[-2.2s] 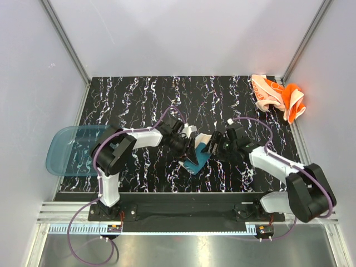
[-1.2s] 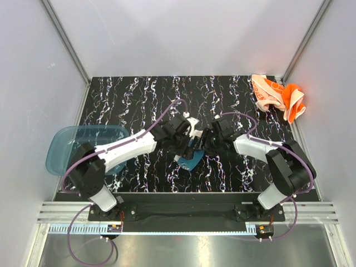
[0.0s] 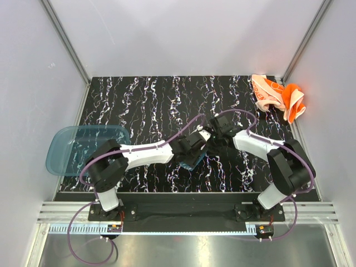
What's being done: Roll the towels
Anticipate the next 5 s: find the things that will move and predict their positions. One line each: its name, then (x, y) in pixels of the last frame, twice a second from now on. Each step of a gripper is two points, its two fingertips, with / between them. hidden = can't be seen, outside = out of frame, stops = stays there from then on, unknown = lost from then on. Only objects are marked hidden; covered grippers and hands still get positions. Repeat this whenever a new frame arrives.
rolled teal and cream towel: (196, 151) (198, 148) (196, 145) (193, 143) (192, 143) (192, 143) (194, 140) (198, 134) (198, 133) (195, 129) (195, 128)
robot's left gripper: (188, 158)/(194, 162) (190, 155)/(195, 157) (189, 154)/(193, 154) (188, 155)/(192, 153) (186, 155)/(190, 153) (185, 156)/(191, 152) (179, 144)/(190, 141) (184, 137)/(192, 135) (186, 133)/(191, 133) (188, 134)/(193, 134) (191, 132)/(193, 133)
robot's right gripper: (196, 150)/(207, 154) (213, 143)/(231, 149) (205, 144)/(220, 150) (197, 140)/(209, 145) (189, 138)/(199, 142) (191, 140)/(193, 141) (193, 136)/(195, 137) (196, 128)/(198, 129) (196, 129)/(198, 130) (193, 123)/(194, 124) (192, 122)/(193, 123)

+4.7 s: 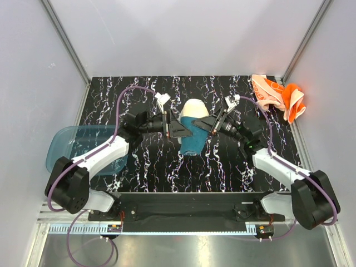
rolled teal and cream towel: (194, 127) (196, 128) (180, 126) (131, 124) (120, 134) (115, 142) (120, 144) (128, 138) (131, 127) (133, 119) (130, 119)
translucent blue plastic bin: (88, 150) (88, 150) (88, 150) (88, 150) (88, 150) (89, 150) (93, 149) (102, 141) (107, 130) (110, 121) (107, 121)
robot's left gripper: (188, 133)/(193, 134) (193, 135)/(193, 135) (178, 132)/(180, 132) (130, 130)/(133, 129) (104, 140)/(107, 139) (114, 147)/(116, 146) (119, 151)/(122, 150) (126, 142)/(128, 141) (132, 129)/(134, 128) (132, 125)/(134, 124) (122, 126)/(133, 120)
robot's right gripper: (192, 122)/(192, 124) (194, 124)/(195, 126) (198, 121)/(207, 124) (200, 124)/(211, 128) (198, 130)/(208, 134) (197, 133)/(207, 136) (196, 134)/(206, 137) stops

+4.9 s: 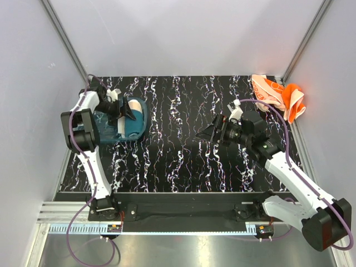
orange Doraemon towel: (279, 97) (279, 97) (279, 97) (279, 97) (279, 97) (279, 97) (279, 98) (260, 111) (220, 137) (215, 139) (215, 139)
robot's left gripper: (124, 126)/(135, 119) (110, 121)/(124, 116) (103, 98)/(121, 95) (154, 116)/(170, 116) (151, 124)/(167, 123) (147, 124)/(163, 124) (150, 126)/(166, 126) (151, 125)/(166, 126) (151, 128)/(166, 129) (157, 137)/(172, 138) (179, 105)/(193, 103)
robot's right gripper: (197, 135)/(208, 139) (198, 134)/(209, 137) (205, 124)/(219, 128) (228, 107)/(244, 116) (231, 109)/(247, 118) (249, 100)/(266, 108) (262, 99)/(276, 105) (252, 117)/(252, 117) (199, 114)/(212, 122) (213, 129)/(226, 135) (216, 143)/(228, 148)

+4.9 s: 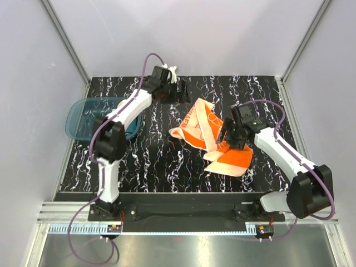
orange Doraemon towel: (215, 139) (215, 139) (215, 139) (211, 132) (215, 128) (218, 135) (215, 132) (201, 127) (204, 134) (209, 131) (216, 133)
robot's left gripper: (175, 103)/(190, 102) (180, 114)/(193, 112) (173, 118)/(187, 116) (166, 115)/(180, 113) (167, 125)/(182, 125) (170, 135)/(186, 136) (176, 130)/(176, 130) (148, 103)/(148, 103) (150, 120)/(150, 120) (145, 128)/(145, 128) (137, 124)/(137, 124)
robot's right gripper: (217, 142)/(229, 147) (201, 161)/(215, 163) (208, 169)/(214, 169) (216, 137)/(216, 137) (268, 129)/(268, 129) (259, 132)/(259, 132) (261, 117)/(261, 117) (283, 118)/(283, 118) (282, 119)/(282, 119) (288, 118)/(288, 118) (309, 109)/(309, 109)

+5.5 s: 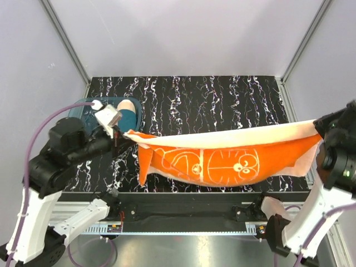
orange Doraemon towel: (222, 156) (228, 161) (224, 142) (224, 141) (224, 141) (223, 141) (219, 141) stops
robot's left gripper: (137, 139)/(137, 139) (164, 140)/(164, 140) (145, 115)/(162, 117) (155, 108)/(172, 112) (180, 129)/(196, 131) (172, 126)/(188, 128) (144, 122)/(161, 123) (148, 123)/(166, 124) (138, 164)/(153, 158) (142, 162)/(151, 158) (146, 164)/(150, 162)
robot's right gripper: (327, 117)/(327, 117) (288, 121)/(288, 121) (278, 101)/(286, 113) (270, 92)/(282, 105) (245, 136)/(245, 136) (239, 146)/(239, 146) (239, 146)/(239, 146) (253, 130)/(254, 131) (250, 127)/(264, 139) (249, 130)/(263, 142) (250, 130)/(264, 142)

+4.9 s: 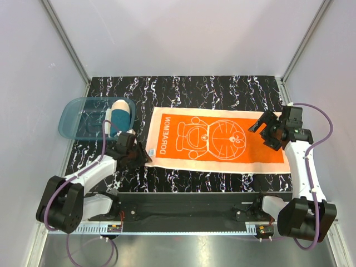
orange Doraemon towel: (218, 141) (218, 140) (218, 140) (217, 140) (218, 140) (218, 140) (218, 139) (217, 138) (215, 135) (214, 131) (213, 128)
robot's left gripper: (145, 163)/(151, 160) (148, 163)/(148, 163) (142, 159)/(142, 159) (146, 159)/(146, 159) (146, 159)/(146, 159) (145, 159)/(145, 159) (142, 154)/(142, 154) (138, 156)/(138, 156) (139, 141)/(139, 141) (140, 125)/(140, 125) (143, 113)/(143, 113)
robot's right gripper: (250, 130)/(264, 142) (250, 130)/(264, 142) (269, 141)/(280, 156) (291, 164)/(292, 180) (293, 169)/(293, 181) (293, 171)/(293, 171) (295, 163)/(295, 163) (298, 155)/(298, 155) (292, 149)/(292, 149) (290, 128)/(290, 128) (286, 122)/(286, 122)

